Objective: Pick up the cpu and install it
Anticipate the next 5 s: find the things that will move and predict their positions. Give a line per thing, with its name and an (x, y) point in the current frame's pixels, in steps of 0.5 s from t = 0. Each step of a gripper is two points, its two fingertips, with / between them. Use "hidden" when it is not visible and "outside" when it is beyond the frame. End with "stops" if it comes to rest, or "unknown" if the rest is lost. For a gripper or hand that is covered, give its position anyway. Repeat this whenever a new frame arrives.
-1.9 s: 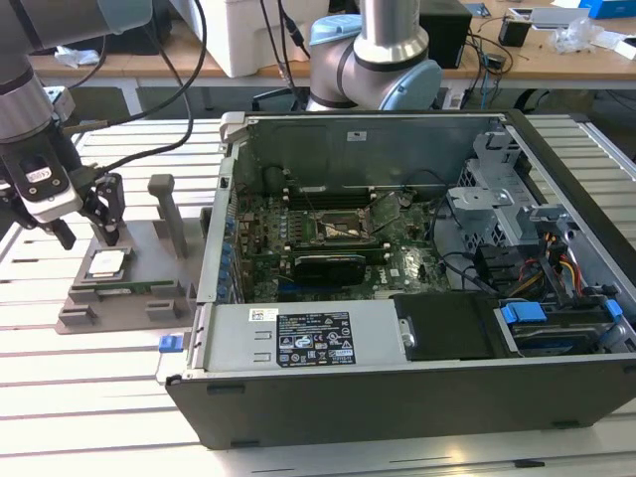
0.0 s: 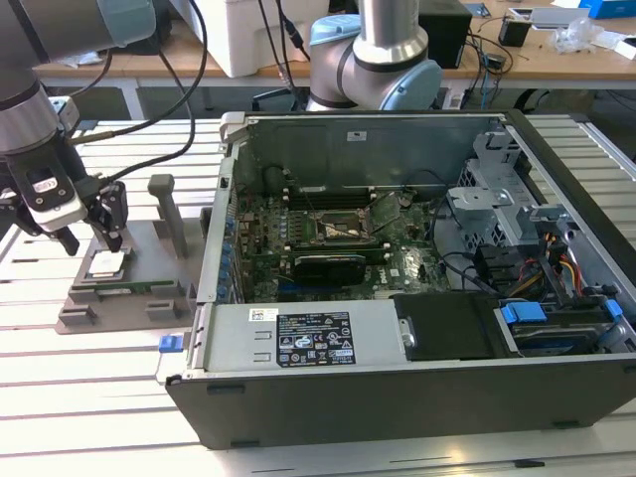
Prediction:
gripper: (115, 247)/(76, 250) (115, 249)/(76, 252) (118, 254)/(80, 257) (119, 256)/(81, 259) (120, 257)/(82, 260) stops

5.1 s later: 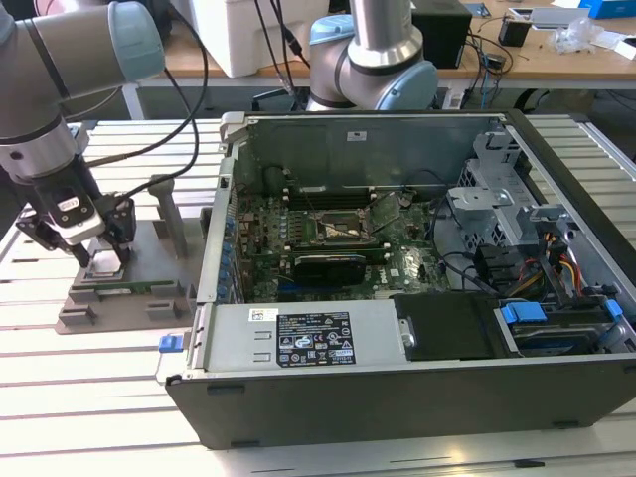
square silver CPU: (106, 262) (106, 262) (106, 262) (106, 262) (106, 262) (106, 262) (105, 261) (100, 254) (96, 248) (92, 241) (88, 235)
gripper: (123, 258)/(86, 262) (122, 260)/(86, 264) (124, 262)/(88, 267) (124, 263)/(88, 267) (122, 264)/(90, 267) (122, 264)/(90, 268) (122, 263)/(90, 267) (117, 254)/(85, 258) (114, 248)/(81, 251) (110, 241)/(76, 244) (107, 235)/(73, 239)

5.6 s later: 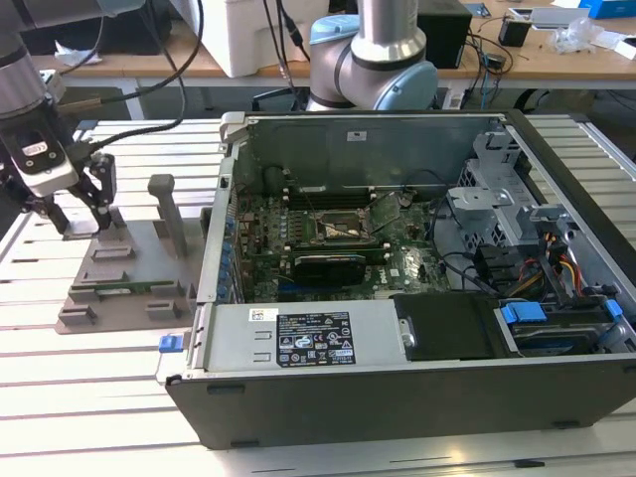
square silver CPU: (82, 228) (78, 221) (71, 209) (64, 195) (56, 181) (50, 168) (41, 152) (43, 151) (53, 151) (76, 151) (100, 151)
gripper: (102, 224)/(66, 228) (99, 218)/(63, 222) (93, 207)/(56, 211) (87, 195)/(48, 198) (81, 183)/(41, 187) (73, 168)/(32, 171) (66, 154)/(24, 157) (65, 152)/(23, 156) (76, 152)/(34, 156) (94, 152)/(52, 155) (125, 151)/(83, 155)

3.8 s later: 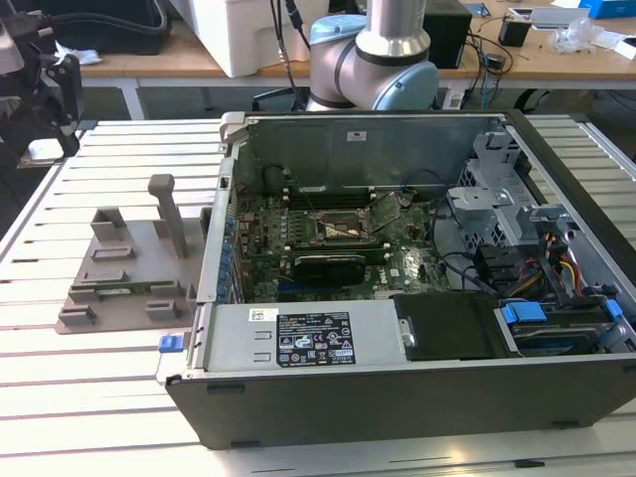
square silver CPU: (44, 151) (67, 151) (90, 151) (114, 151) (142, 151) (171, 150) (200, 150) (230, 149) (254, 151) (272, 155) (297, 161)
gripper: (70, 152)/(28, 156) (88, 152)/(45, 156) (112, 152)/(70, 155) (138, 151)/(97, 155) (171, 150)/(130, 154) (195, 149)/(155, 152) (232, 146)/(194, 149) (257, 149)/(220, 152) (275, 154)/(239, 156) (293, 158)/(258, 160) (315, 163)/(282, 165)

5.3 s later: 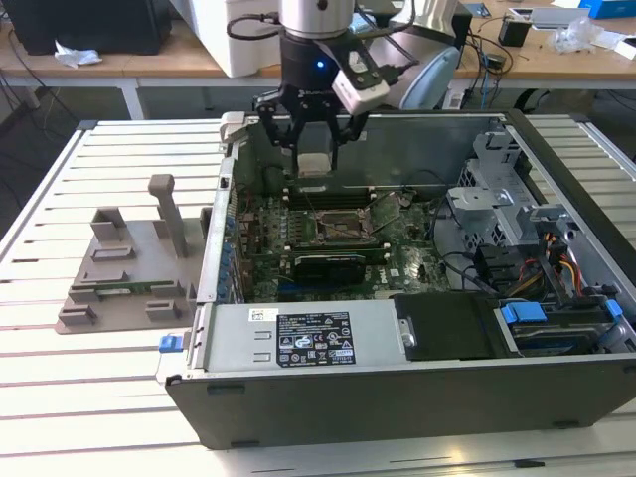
square silver CPU: (314, 164) (325, 168) (338, 172) (352, 178) (355, 181) stops
gripper: (331, 166)/(299, 168) (343, 170)/(311, 172) (355, 175)/(324, 177) (367, 179)/(337, 182) (371, 183)/(341, 185) (370, 184)/(340, 187) stops

